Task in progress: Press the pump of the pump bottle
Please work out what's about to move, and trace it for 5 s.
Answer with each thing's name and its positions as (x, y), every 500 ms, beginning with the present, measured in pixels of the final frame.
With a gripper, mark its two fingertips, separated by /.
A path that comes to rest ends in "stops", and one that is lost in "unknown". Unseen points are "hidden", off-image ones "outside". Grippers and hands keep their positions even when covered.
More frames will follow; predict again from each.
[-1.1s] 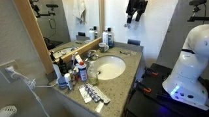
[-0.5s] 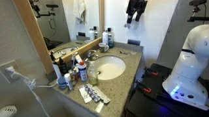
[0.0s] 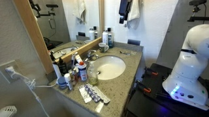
gripper: (124, 20)/(121, 23) (111, 31)/(112, 35) (103, 40)/(103, 41) (96, 46)/(96, 46) (95, 53)/(95, 53) (94, 59)/(94, 59) (93, 62)/(93, 62) stops

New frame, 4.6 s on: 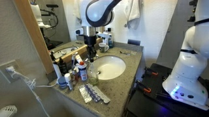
gripper: (91, 62)/(92, 62) (92, 62)/(92, 62) (91, 62)/(92, 62) (91, 62)/(92, 62) (91, 63)/(92, 63) (91, 63)/(92, 63) (91, 63)/(92, 63) (91, 63)/(92, 63) (91, 63)/(92, 63) (90, 60)/(90, 61) (85, 47)/(85, 47)

